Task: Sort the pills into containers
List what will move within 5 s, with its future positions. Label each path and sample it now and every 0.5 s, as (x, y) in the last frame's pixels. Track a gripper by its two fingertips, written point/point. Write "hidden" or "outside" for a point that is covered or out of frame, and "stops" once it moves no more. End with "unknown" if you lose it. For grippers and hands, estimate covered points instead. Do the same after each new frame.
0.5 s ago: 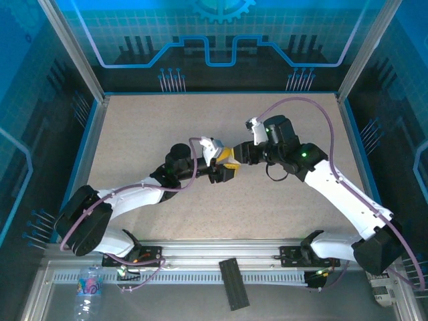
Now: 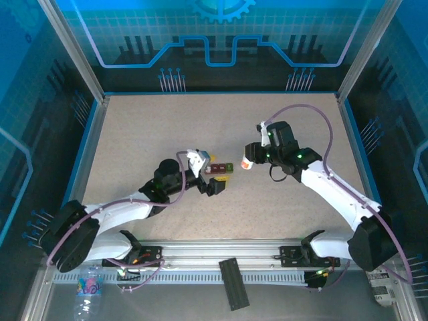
white pill bottle with orange label: (248, 160) (256, 163) (263, 165) stops
robot's left gripper: (215, 159)/(228, 177) (192, 147)/(212, 160) (186, 148)/(208, 159) (179, 141)/(201, 149) (176, 127)/(196, 132) (191, 134)/(198, 136) (198, 140)/(198, 140) (203, 142)/(203, 142) (203, 152)/(203, 152) (205, 154)/(205, 154) (207, 158)/(207, 158)
robot's right gripper: (248, 150)/(255, 149) (260, 157)/(268, 157) (260, 159)/(276, 160) (250, 128)/(267, 127) (219, 156)/(234, 153) (222, 167)/(237, 165) stops

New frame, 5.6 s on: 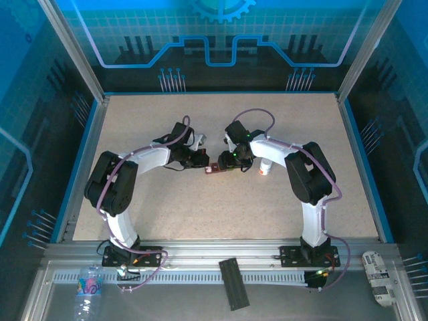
robot's left gripper: (209, 165)/(209, 165) (210, 169)/(210, 169) (208, 171)/(209, 171) (208, 172)/(208, 172) (208, 169)/(208, 169) (209, 159)/(210, 159) (196, 146)/(202, 146) (163, 138)/(186, 143) (133, 150)/(159, 151) (140, 154)/(163, 155) (141, 146)/(163, 147)
robot's right gripper: (223, 168)/(235, 166) (223, 167)/(235, 166) (222, 167)/(234, 166) (222, 166)/(234, 165) (221, 165)/(233, 164) (221, 164)/(234, 163) (222, 145)/(238, 145) (269, 128)/(291, 131) (293, 147)/(317, 151) (285, 153)/(309, 154) (280, 150)/(303, 149)

